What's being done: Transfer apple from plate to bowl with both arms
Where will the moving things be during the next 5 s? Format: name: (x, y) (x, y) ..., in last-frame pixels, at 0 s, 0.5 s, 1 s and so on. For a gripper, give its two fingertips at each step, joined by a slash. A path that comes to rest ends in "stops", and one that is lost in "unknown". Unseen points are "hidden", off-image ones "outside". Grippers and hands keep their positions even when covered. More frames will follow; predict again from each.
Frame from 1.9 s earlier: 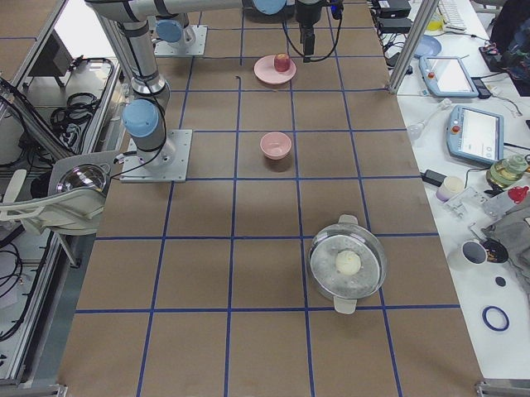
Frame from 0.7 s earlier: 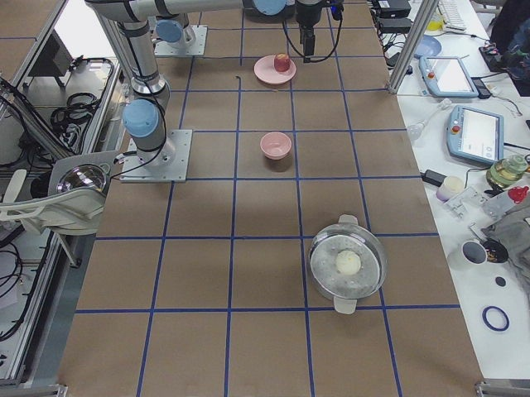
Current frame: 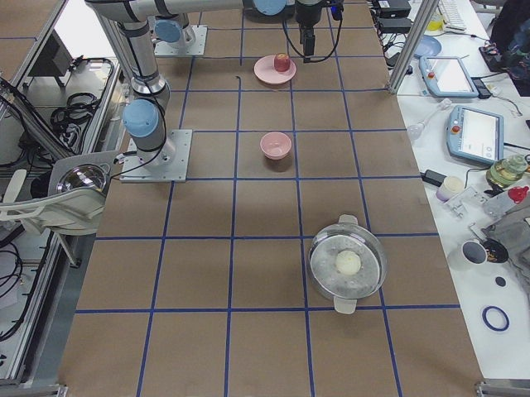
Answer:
robot's left gripper: outside outside outside (287, 6)/(289, 17) (285, 30)/(288, 40) (281, 47)/(284, 57) (279, 53)/(282, 64) (277, 57)/(281, 68) (279, 59)/(282, 69) (282, 57)/(285, 65) (289, 52)/(292, 60)

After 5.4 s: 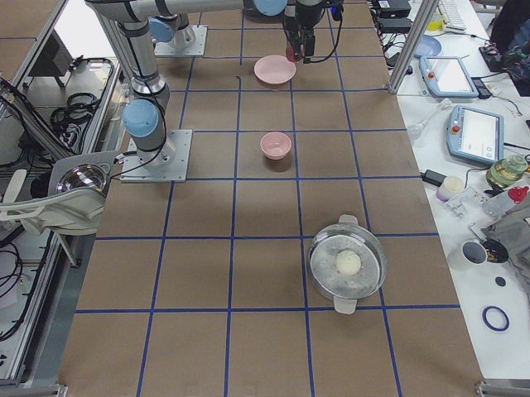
red apple: (293, 53) (293, 52) (293, 51) (293, 50) (293, 50) (293, 50) (293, 50) (292, 55) (291, 60) (289, 66) (282, 81)
small pink bowl: (276, 146) (276, 146) (276, 146) (275, 146) (273, 143) (279, 117) (276, 104) stops
robot's left gripper: (291, 50)/(294, 57) (290, 48)/(293, 55) (290, 47)/(294, 55) (290, 47)/(294, 55) (290, 47)/(293, 54) (290, 47)/(293, 54) (290, 47)/(294, 54) (290, 47)/(294, 54) (289, 54)/(293, 61) (286, 64)/(292, 71) (275, 83)/(283, 91)
robot's right gripper: (303, 45)/(306, 62) (292, 70)/(296, 87) (276, 117)/(277, 132) (268, 133)/(269, 143) (273, 136)/(273, 137) (276, 109)/(276, 109) (271, 94)/(271, 96) (282, 78)/(286, 92) (301, 57)/(303, 75) (285, 47)/(285, 63) (280, 48)/(280, 64)

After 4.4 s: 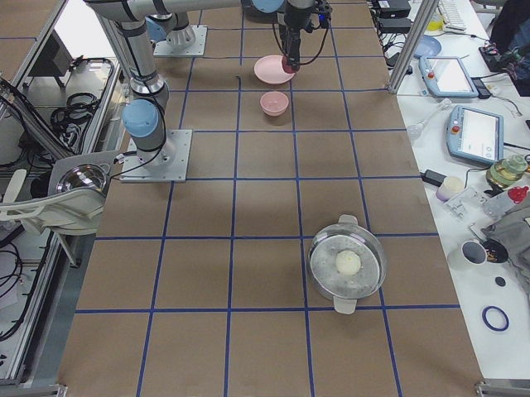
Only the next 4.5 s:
red apple: (290, 64) (283, 78) (276, 93) (275, 99) (276, 102) stops
robot's left gripper: (287, 61)/(293, 68) (276, 80)/(284, 88) (272, 91)/(279, 99) (269, 92)/(277, 101) (271, 84)/(280, 94) (283, 55)/(289, 64) (285, 10)/(289, 20) outside stops
robot's right gripper: (288, 48)/(289, 64) (279, 48)/(278, 63) (285, 50)/(285, 66) (289, 49)/(289, 65) stops

